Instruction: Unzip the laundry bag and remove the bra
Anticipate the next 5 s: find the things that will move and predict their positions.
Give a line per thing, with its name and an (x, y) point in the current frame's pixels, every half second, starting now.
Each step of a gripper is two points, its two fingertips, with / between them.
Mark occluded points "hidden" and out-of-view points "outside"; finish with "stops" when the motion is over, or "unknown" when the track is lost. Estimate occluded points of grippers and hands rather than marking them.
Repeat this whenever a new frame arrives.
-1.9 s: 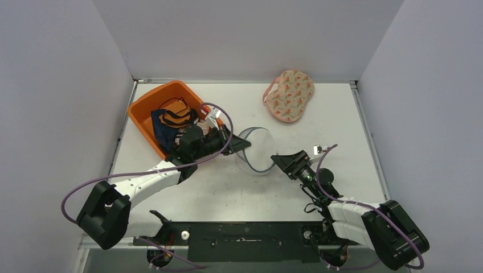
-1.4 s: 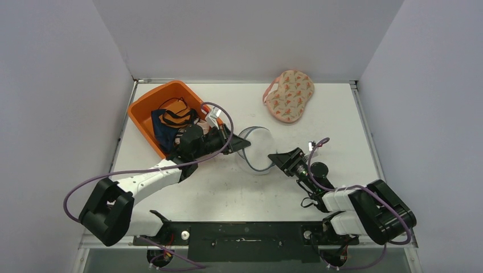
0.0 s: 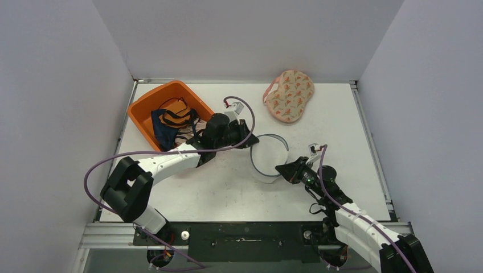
round white mesh laundry bag: (269, 158) (261, 167) (253, 176) (248, 183) (254, 176) (258, 170) (256, 168) (255, 167) (251, 168) stops
robot's left gripper: (256, 139)/(258, 139) (256, 134)/(260, 134) (220, 127)/(228, 128) (216, 159)/(228, 160) (224, 163)/(234, 166) (253, 164)/(256, 165) (250, 161)/(252, 162) (252, 158)/(253, 159) (250, 162)/(251, 162) (247, 163)/(249, 163) (245, 158)/(248, 158)
robot's right gripper: (276, 167)/(277, 167) (277, 170)/(278, 170) (258, 180)/(259, 179) (265, 185)/(265, 185) (269, 174)/(270, 174) (271, 175)/(272, 175) (270, 174)/(281, 176) (266, 177)/(271, 177) (262, 181)/(267, 180) (260, 182)/(268, 180) (258, 172)/(273, 170)

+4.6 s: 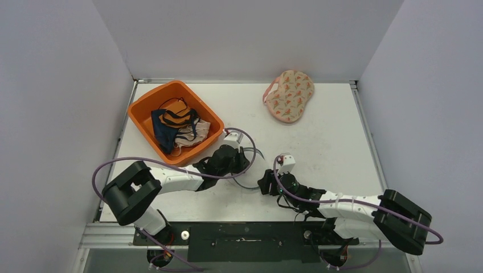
round white mesh laundry bag: (248, 169) (248, 168) (244, 167) (242, 167) (242, 170) (233, 184) (210, 192) (180, 197) (169, 198) stops
robot's left gripper: (247, 161)/(249, 162) (243, 159)/(246, 159) (231, 166)/(233, 166) (232, 166)/(233, 166) (231, 167)/(232, 167) (221, 165)/(227, 164) (188, 156)/(197, 154) (175, 160)/(184, 157) (168, 162)/(178, 158) (166, 164)/(181, 159) (180, 163)/(198, 158)
robot's right gripper: (259, 181)/(270, 179) (259, 172)/(273, 170) (263, 164)/(279, 166) (252, 167)/(266, 171) (251, 170)/(252, 171) (245, 180)/(246, 180) (211, 187)/(212, 187) (187, 196)/(189, 196) (173, 195)/(183, 196) (197, 199)/(215, 197) (278, 133)/(298, 142)

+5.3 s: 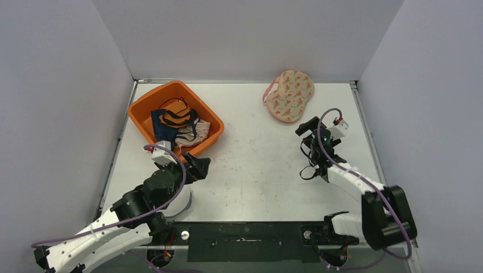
beige laundry bag with orange print: (289, 96) (289, 96) (289, 96) (288, 116) (271, 147) (267, 162) (261, 160) (262, 160) (263, 164) (264, 168) (273, 164)
robot's left gripper: (190, 162)/(209, 158) (195, 164)/(214, 161) (196, 163)/(214, 161) (198, 165)/(216, 162) (216, 176)/(233, 176) (227, 190)/(245, 191) (226, 189)/(244, 190) (226, 189)/(246, 193) (240, 196)/(257, 205) (252, 194)/(262, 198) (249, 172)/(259, 173)
robot's right gripper: (301, 125)/(316, 139) (289, 111)/(299, 125) (289, 111)/(292, 118) (292, 128)/(293, 130) (281, 164)/(283, 165) (272, 183)/(274, 184) (261, 168)/(280, 172) (285, 130)/(302, 138) (261, 115)/(275, 118) (270, 135)/(282, 137) (294, 147)/(308, 155)

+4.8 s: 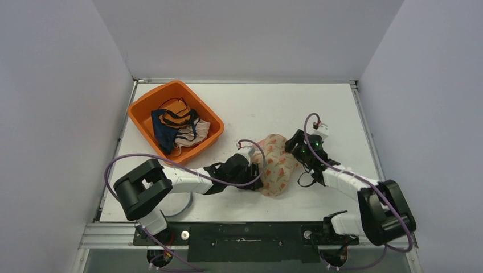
beige laundry bag with orange print: (273, 165) (272, 161) (273, 165) (263, 161) (258, 158) (258, 157) (257, 157) (258, 156) (257, 157) (257, 157) (258, 151)
robot's left gripper: (252, 182)/(262, 184) (239, 150)/(250, 150) (226, 157)/(248, 155) (228, 182)/(246, 180) (233, 187)/(249, 181) (239, 186)/(254, 180) (237, 187)/(251, 181) (236, 182)/(250, 175) (247, 175)/(255, 166) (252, 167)/(253, 167) (251, 159)/(252, 158)
robot's right gripper: (287, 143)/(299, 148) (302, 152)/(317, 165) (299, 160)/(313, 172) (287, 170)/(298, 181) (270, 171)/(285, 181) (277, 177)/(292, 187) (276, 174)/(281, 179) (278, 173)/(279, 175) (276, 172)/(277, 174) (276, 174)/(276, 175) (276, 161)/(288, 168)

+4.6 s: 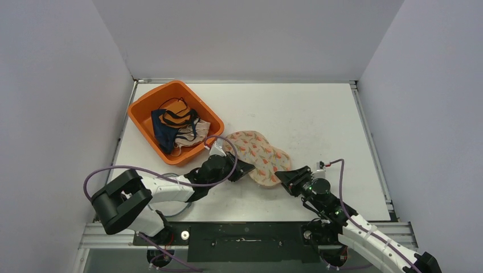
beige laundry bag with orange print: (257, 157) (259, 149) (258, 144) (257, 141) (253, 141) stops
robot's left gripper: (253, 166)/(253, 166) (252, 154)/(253, 153) (250, 147)/(252, 147) (259, 139)/(261, 138) (253, 143)/(254, 142) stops
robot's right gripper: (275, 173)/(277, 177) (281, 158)/(295, 165) (276, 169)/(288, 166) (270, 173)/(281, 164) (271, 165)/(278, 161) (259, 169)/(267, 166) (258, 162)/(266, 159) (258, 160)/(265, 158) (259, 157)/(263, 156) (261, 156)/(264, 155) (263, 156)/(265, 155)

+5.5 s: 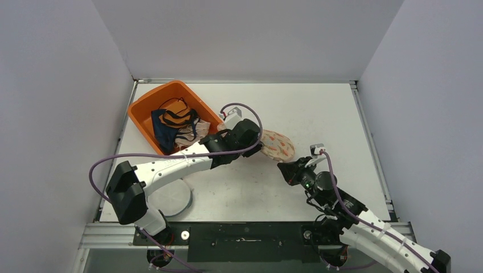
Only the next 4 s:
beige laundry bag with orange print: (259, 142) (272, 148) (272, 152) (266, 153) (262, 153) (261, 154) (261, 154) (262, 154) (256, 155)
robot's left gripper: (260, 144)/(261, 144) (268, 151)/(269, 150) (248, 168)/(266, 165) (241, 187)/(257, 178) (246, 185)/(256, 177) (253, 181)/(254, 180) (253, 179)/(253, 178) (243, 174)/(244, 173) (223, 176)/(241, 170)
robot's right gripper: (279, 163)/(280, 163) (285, 172)/(286, 172) (279, 179)/(281, 179) (265, 189)/(266, 189) (253, 189)/(254, 188) (254, 189)/(255, 188) (266, 186)/(267, 186) (267, 188)/(269, 188) (252, 190)/(254, 189)

